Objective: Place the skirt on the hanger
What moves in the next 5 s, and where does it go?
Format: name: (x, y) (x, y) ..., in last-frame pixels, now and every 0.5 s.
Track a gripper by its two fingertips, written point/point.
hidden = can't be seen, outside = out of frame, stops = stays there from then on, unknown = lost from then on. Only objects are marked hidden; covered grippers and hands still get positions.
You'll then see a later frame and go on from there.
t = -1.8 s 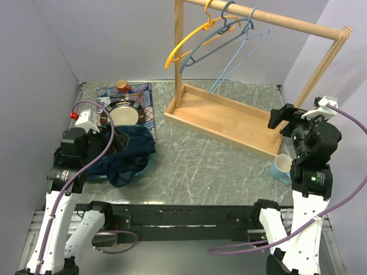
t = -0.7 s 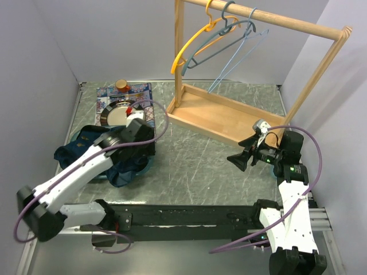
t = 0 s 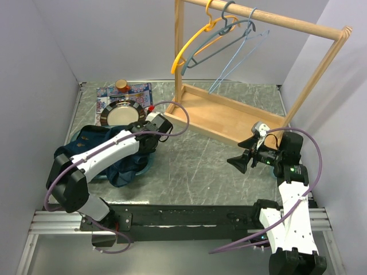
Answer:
dark blue denim skirt: (129, 155) (130, 154) (152, 131) (186, 145) (192, 161) (191, 164) (191, 164) (189, 165) (184, 168) (180, 170) (178, 170)
robot's left gripper: (140, 144)/(145, 145) (140, 127)/(140, 127) (142, 80)/(142, 80) (184, 94)/(184, 94) (171, 165)/(174, 165) (168, 153)/(180, 159) (210, 176)/(217, 194) (216, 173)/(216, 174) (197, 143)/(197, 144) (160, 155)/(160, 155) (158, 155)/(158, 155)
robot's right gripper: (227, 159)/(237, 144) (227, 160)/(237, 145) (227, 160)/(237, 145) (230, 157)/(242, 143) (232, 161)/(243, 146) (223, 177)/(226, 158) (232, 156)/(243, 143) (232, 155)/(243, 143) (231, 158)/(241, 145) (210, 171)/(211, 151) (194, 149)/(197, 132)

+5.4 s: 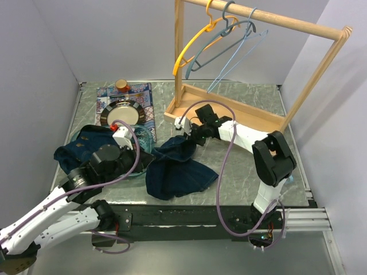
dark blue denim skirt: (178, 170) (190, 156) (198, 154) (200, 165) (202, 175) (204, 178) stops
light blue wire hanger: (242, 54) (242, 54) (242, 54) (242, 54) (242, 54) (242, 54) (242, 54) (241, 53) (240, 52) (237, 76) (233, 105)
robot's left gripper: (154, 155)/(154, 155) (145, 131)/(145, 131) (158, 134)/(158, 134) (168, 130)/(168, 130) (170, 151)/(171, 151) (156, 154)/(170, 160) (142, 143)/(159, 151) (139, 143)/(157, 150) (139, 143)/(157, 150) (138, 141)/(156, 148) (146, 139)/(161, 157)
robot's right gripper: (191, 143)/(191, 143) (229, 114)/(229, 114) (253, 130)/(253, 130) (232, 128)/(232, 128) (232, 154)/(232, 154) (234, 156)/(241, 140) (227, 80)/(245, 75) (224, 52)/(238, 59) (230, 56)/(230, 56) (234, 54)/(234, 54) (228, 125)/(228, 125)

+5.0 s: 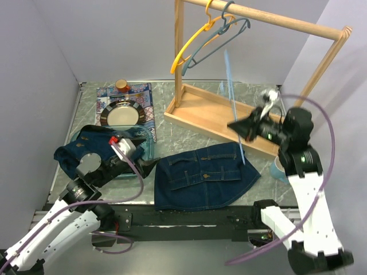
light blue wire hanger: (233, 106) (216, 146) (211, 164) (207, 168) (205, 170) (205, 173) (206, 180) (205, 183) (202, 182) stops
robot's left gripper: (146, 139)/(161, 156) (157, 128)/(166, 155) (176, 144)/(177, 170) (184, 163)/(184, 165) (185, 172)/(185, 172) (190, 175)/(190, 175) (187, 171)/(192, 181) (171, 170)/(180, 179) (172, 184)/(182, 186) (168, 187)/(179, 187) (172, 186)/(177, 186)
robot's right gripper: (228, 124)/(228, 124) (222, 163)/(222, 163) (216, 175)/(216, 175) (215, 176)/(215, 176) (214, 181)/(210, 165) (202, 173)/(200, 164) (198, 174)/(198, 174) (195, 172)/(195, 171) (191, 174)/(191, 174) stops

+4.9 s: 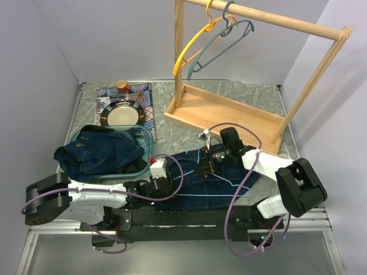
dark blue denim skirt: (204, 178) (204, 178) (201, 182) stops
light blue wire hanger: (201, 182) (201, 180) (209, 170) (215, 166) (213, 167) stops
robot's left gripper: (171, 187)/(178, 187) (176, 184)/(176, 184) (175, 170)/(176, 170) (150, 179)/(150, 179) (148, 167)/(160, 168) (194, 179)/(202, 195) (202, 177)/(205, 187) (202, 167)/(205, 175) (201, 168)/(204, 177) (201, 170)/(203, 177) (200, 171)/(200, 171)
robot's right gripper: (193, 174)/(193, 174) (193, 174)/(193, 173) (199, 162)/(199, 162) (208, 156)/(208, 156) (205, 159)/(205, 159) (204, 161)/(204, 161) stops

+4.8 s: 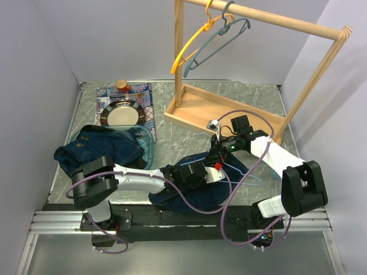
dark blue denim skirt: (198, 183) (198, 184) (198, 185) (201, 185) (204, 185) (212, 181) (222, 173) (229, 174) (239, 166) (237, 177) (230, 186)
light blue wire hanger: (212, 168) (213, 169) (214, 170) (215, 162) (220, 157) (230, 155) (237, 147) (244, 142) (248, 140) (246, 151) (238, 162)
robot's left gripper: (201, 172)/(201, 172) (200, 165)/(200, 165) (196, 166)/(196, 166) (195, 180)/(195, 180) (204, 196)/(204, 196) (227, 201)/(227, 201) (241, 210)/(241, 210) (230, 223)/(230, 224) (211, 185)/(214, 211) (195, 131)/(203, 157) (213, 153)/(213, 166)
robot's right gripper: (203, 162)/(204, 162) (203, 164)/(203, 164) (204, 166)/(204, 166) (203, 165)/(203, 165) (208, 156)/(209, 156) (216, 152)/(216, 151) (228, 137)/(229, 136) (235, 131)/(236, 131) (240, 129)/(241, 129) (234, 144)/(235, 144) (225, 158)/(225, 158)

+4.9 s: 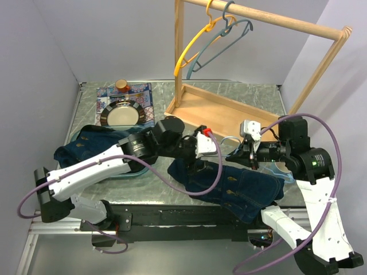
dark blue denim skirt: (231, 186) (226, 190) (193, 178) (183, 181) (195, 182) (244, 155) (268, 124) (281, 100) (278, 97) (283, 95) (283, 95)
light blue wire hanger: (239, 162) (232, 164) (201, 160) (193, 161) (202, 155) (251, 130) (284, 97) (304, 71) (298, 73) stops
robot's left gripper: (212, 147)/(213, 168) (206, 165)/(206, 165) (183, 160)/(183, 160) (183, 161)/(183, 161) (182, 163)/(182, 163) (155, 131)/(169, 150) (154, 148)/(167, 165) (154, 148)/(167, 165) (148, 144)/(164, 155) (115, 150)/(134, 141) (105, 164)/(118, 150)
robot's right gripper: (225, 157)/(225, 157) (222, 165)/(222, 159) (220, 175)/(220, 162) (222, 165)/(221, 145) (212, 167)/(212, 167) (256, 142)/(256, 142) (289, 80)/(289, 80) (293, 79)/(294, 79) (278, 93)/(308, 85) (219, 162)/(225, 142) (215, 174)/(218, 157)

